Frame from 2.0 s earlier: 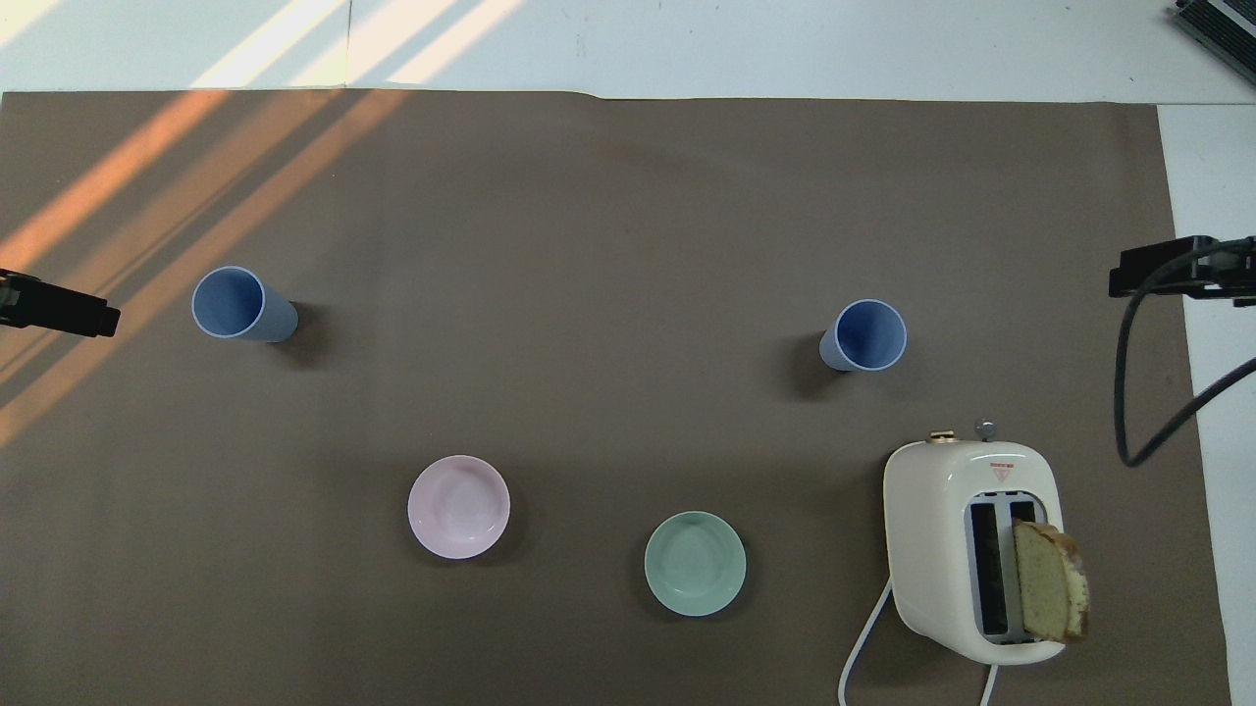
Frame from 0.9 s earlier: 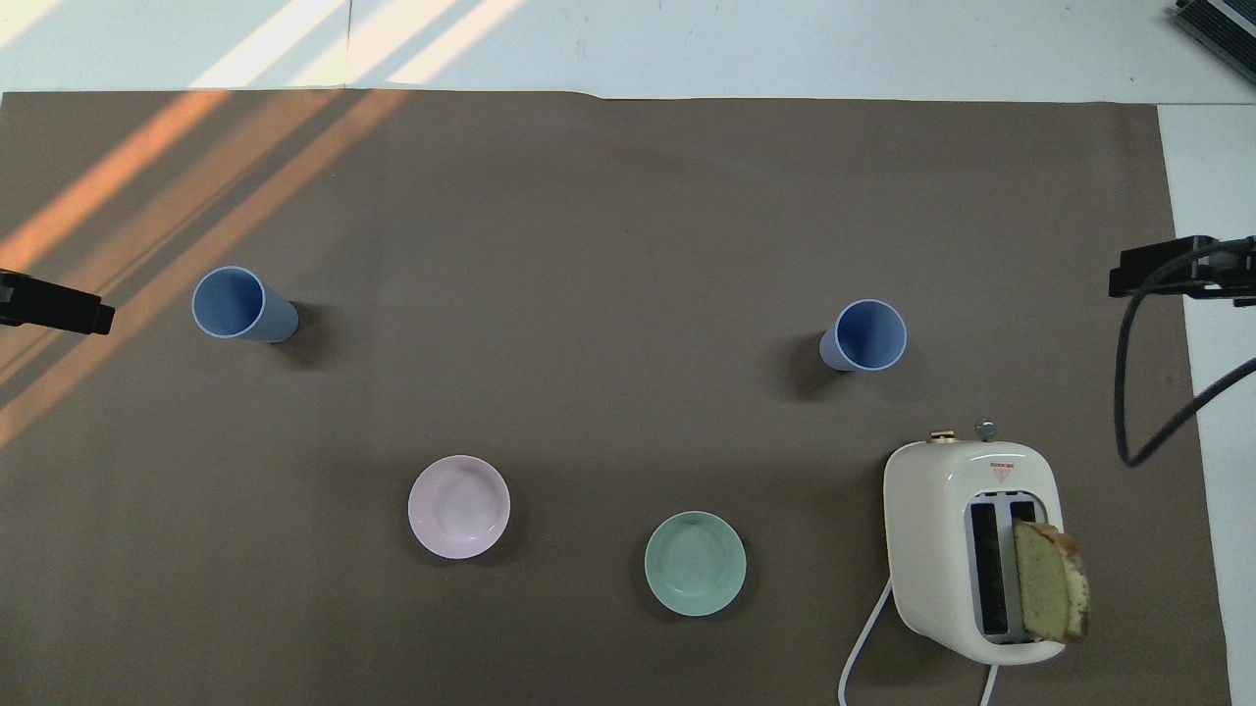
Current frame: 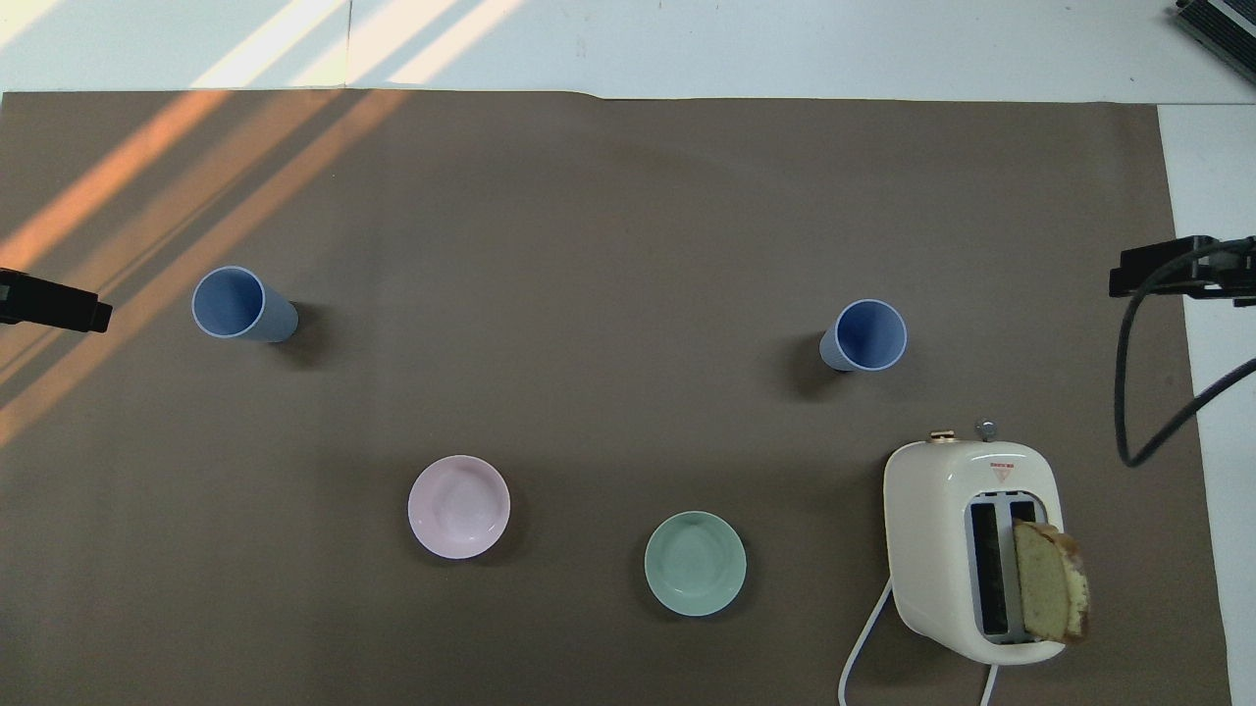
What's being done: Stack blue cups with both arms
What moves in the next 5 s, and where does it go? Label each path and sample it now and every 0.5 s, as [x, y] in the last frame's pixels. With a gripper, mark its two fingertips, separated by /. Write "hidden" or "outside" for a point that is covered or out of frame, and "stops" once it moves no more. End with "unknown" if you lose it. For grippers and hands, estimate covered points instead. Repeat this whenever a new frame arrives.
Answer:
blue cup: [243, 306] [243, 306] [243, 306] [243, 306] [243, 306] [243, 306] [243, 306] [243, 306] [243, 306] [247, 303] [323, 309]
robot's left gripper: [94, 316]/outside [85, 315]/outside [85, 315]/outside [85, 315]/outside [85, 315]/outside [85, 316]/outside [84, 304]/outside [137, 288]/[41, 273] [215, 275]/[138, 267] [220, 296]/[192, 294] [234, 286]/[230, 285]

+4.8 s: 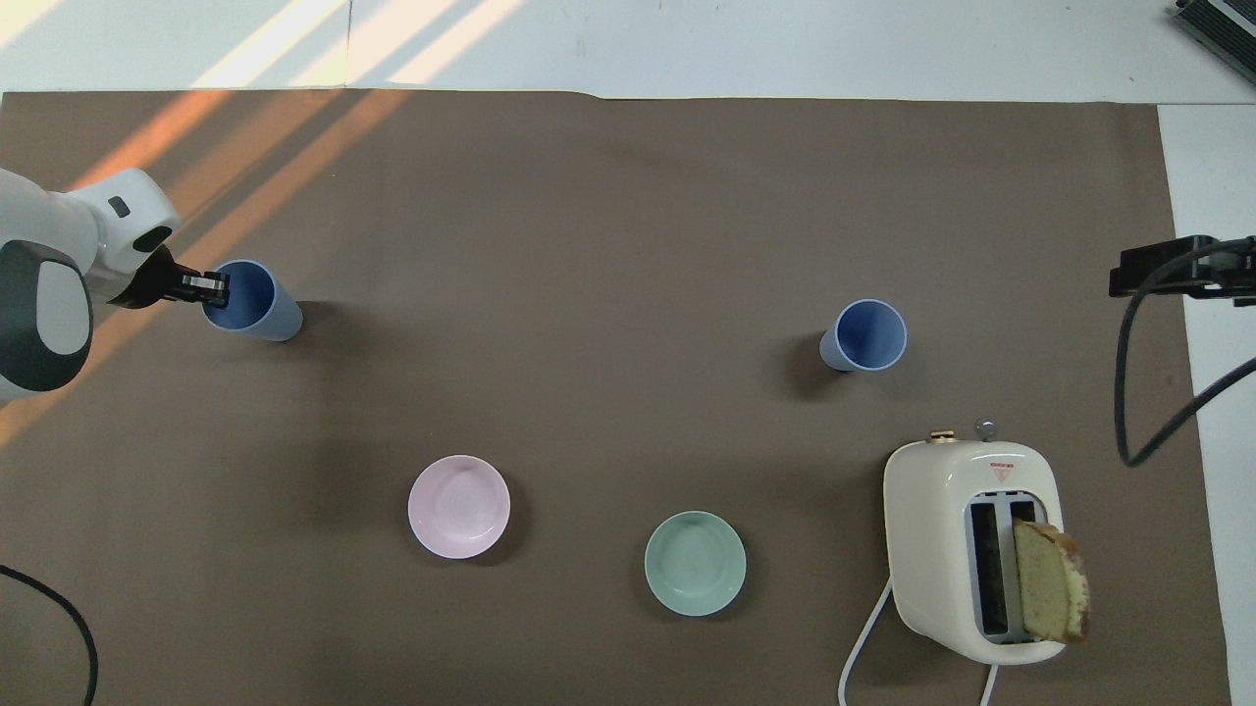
blue cup: [251, 300] [418, 322] [526, 350] [544, 369] [544, 369] [544, 369] [544, 369] [544, 369] [544, 369] [544, 369] hidden
blue cup: [863, 335] [863, 335] [863, 335] [863, 335] [863, 335] [863, 335] [863, 333] [840, 308] [732, 289] [595, 326] [537, 355]
robot's left gripper: [216, 295]/[213, 295] [365, 294]/[361, 294] [518, 361]/[514, 361] [529, 348]/[480, 345] [371, 300]/[284, 290] [131, 274]/[26, 262] [102, 303]/outside stops
robot's right gripper: [1237, 291]/[1119, 283] [1231, 290]/[1113, 283] [1192, 292]/[1082, 285] [1048, 300]/[962, 295] [961, 324]/[886, 325] [930, 331]/[886, 332] [901, 333]/[895, 333] [872, 314]/[867, 314] [779, 295]/[774, 294] [640, 336]/[635, 335] [575, 370]/[569, 369]

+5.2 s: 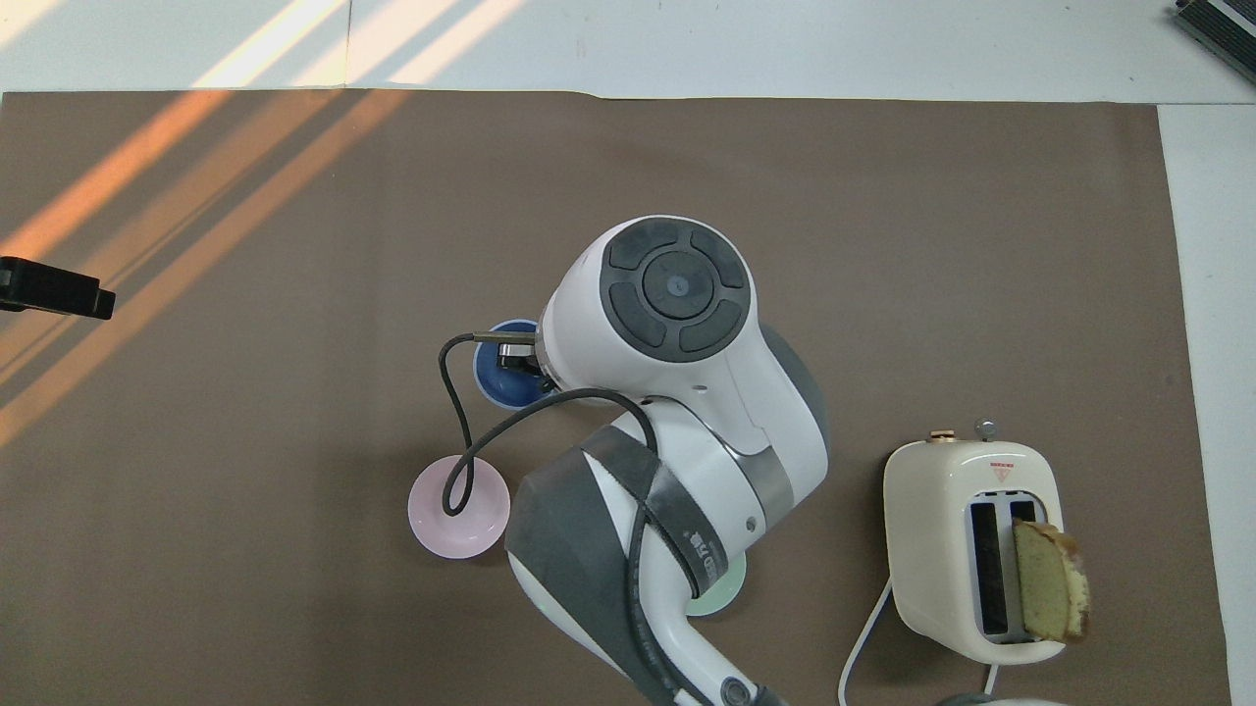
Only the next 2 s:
blue cup: [518, 365] [532, 371] [544, 367] stops
robot's right gripper: [564, 372]/[559, 372] [574, 379]/[569, 378] [591, 378]/[566, 375] [697, 348]/[608, 337] [1024, 297]/[919, 308]

